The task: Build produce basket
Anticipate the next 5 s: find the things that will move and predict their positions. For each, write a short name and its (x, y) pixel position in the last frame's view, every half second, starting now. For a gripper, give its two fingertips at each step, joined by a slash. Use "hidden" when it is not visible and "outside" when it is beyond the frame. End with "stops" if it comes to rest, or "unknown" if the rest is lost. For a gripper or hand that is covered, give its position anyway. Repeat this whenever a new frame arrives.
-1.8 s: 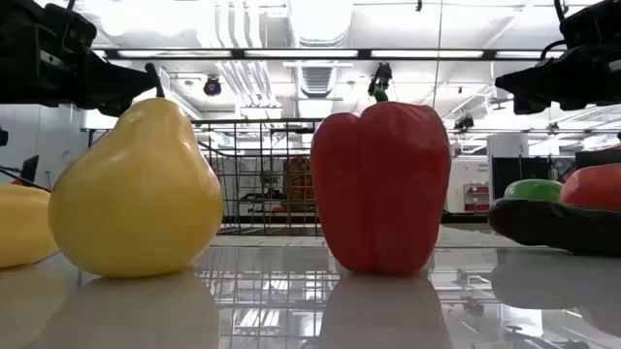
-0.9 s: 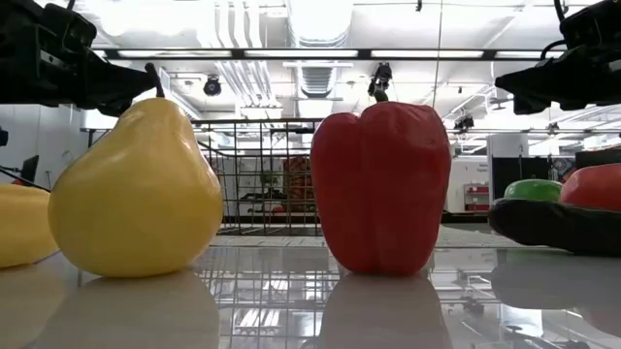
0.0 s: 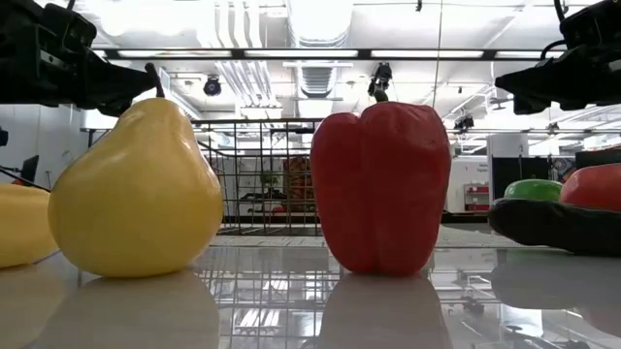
robot's left gripper: (157, 95)/(157, 95) (157, 67)/(157, 67) (142, 3)/(142, 3) outside outside outside stops
robot's right gripper: (490, 110)/(489, 110) (475, 104)/(475, 106) (473, 25)/(472, 26) (444, 27)/(443, 29) (460, 26)/(459, 28) (501, 72)/(500, 74) (526, 65)/(525, 67) (537, 81)/(535, 82) (562, 88)/(544, 100) outside/(581, 147) outside/(589, 189)

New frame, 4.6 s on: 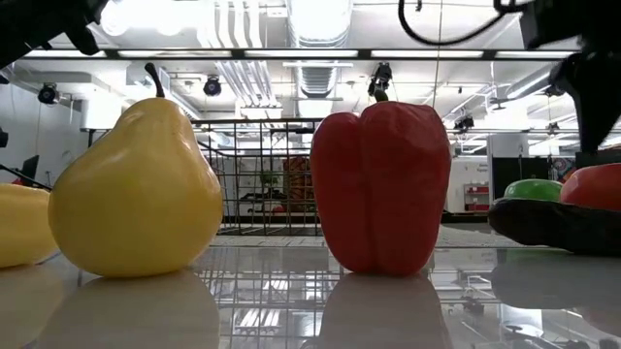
red apple: (604, 201) (602, 194) (600, 187) (526, 136) (406, 55) (326, 78) (307, 140) (306, 174) (293, 191) (291, 201) (290, 205)
robot's right gripper: outside/(588, 157) outside/(588, 192) outside/(594, 188) (520, 70)/(513, 89) (379, 13)/(386, 36) (307, 70)/(319, 87) (297, 139)/(311, 147) (289, 166)/(305, 171) (276, 188)/(294, 189) (278, 185)/(300, 186) (283, 108)/(302, 119)

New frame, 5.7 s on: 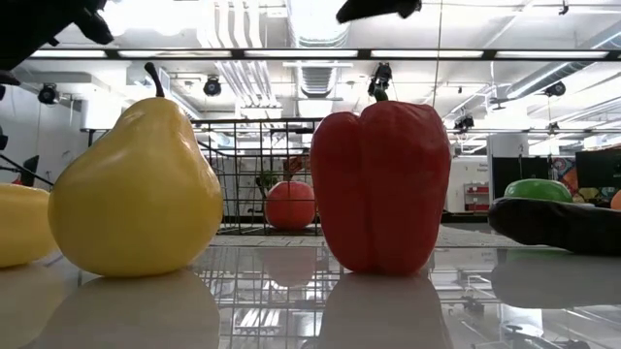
red bell pepper: (380, 186) (380, 186) (380, 186) (380, 186) (380, 186) (380, 186) (379, 186) (365, 118) (350, 50) (302, 19) (302, 77)
robot's right gripper: outside/(338, 19) outside/(370, 26) outside/(397, 28) outside/(439, 26) (481, 8)/(432, 66) (407, 62)/(390, 104) (397, 114)/(386, 139) (397, 131)/(389, 149) outside/(369, 48) outside/(308, 5) (306, 72)/(323, 84)

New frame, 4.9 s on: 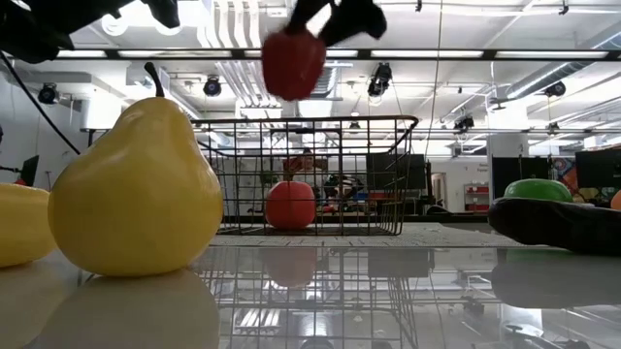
red bell pepper: (293, 64) (338, 130) (341, 153) (343, 176) (344, 199) (343, 200) (351, 206) stops
robot's right gripper: (294, 52)/(311, 68) (329, 120)/(346, 124) (332, 151)/(349, 152) (331, 166)/(351, 166) (332, 166)/(353, 166) (331, 135)/(338, 136) (327, 138)/(327, 138) (335, 43)/(335, 43) (400, 11)/(400, 11) outside (428, 23)/(428, 23)

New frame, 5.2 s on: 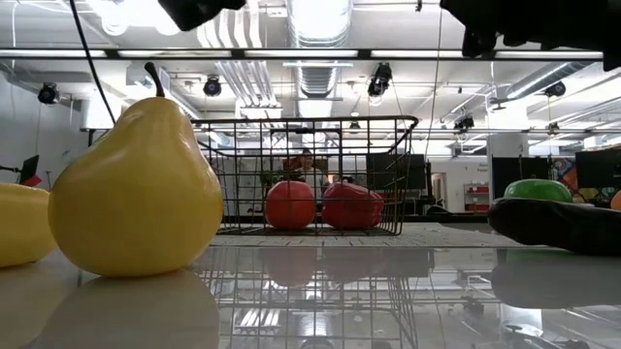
yellow pear: (137, 192) (137, 192) (137, 192) (137, 193) (167, 161) (253, 67) (297, 76) (259, 164) (249, 193) (248, 197) (248, 199)
robot's left gripper: outside (207, 49)/(182, 3) (197, 80)/(165, 32) (187, 118)/(151, 79) (179, 114)/(158, 95) (261, 10)/outside (285, 59)/(287, 53) (253, 140)/(256, 139) (249, 169)/(252, 170) stops
robot's right gripper: (434, 10)/(434, 10) (436, 15)/(436, 15) (436, 17)/(436, 17) (435, 19)/(435, 19) (435, 21)/(435, 21) stops

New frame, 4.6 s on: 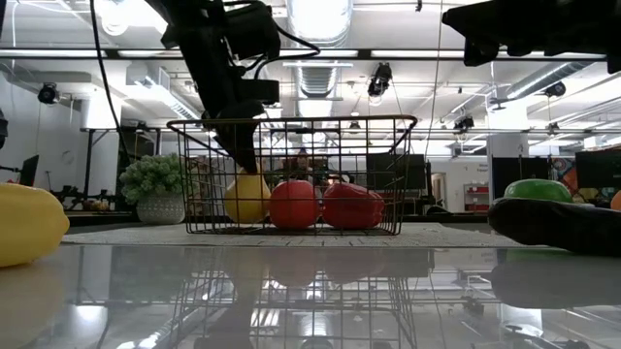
robot's left gripper: (247, 171)/(251, 172) (246, 171)/(252, 173) (246, 126)/(251, 123) (278, 22)/(275, 3) (280, 17)/outside outside outside outside outside stops
robot's right gripper: (435, 24)/(435, 24) (435, 24)/(435, 24) (435, 27)/(435, 27) (437, 42)/(437, 42) (438, 46)/(438, 46) (411, 69)/(411, 69) (492, 110)/(492, 110) (542, 131)/(546, 131) (513, 152)/(545, 142) (508, 172)/(538, 165) (516, 190)/(547, 186)

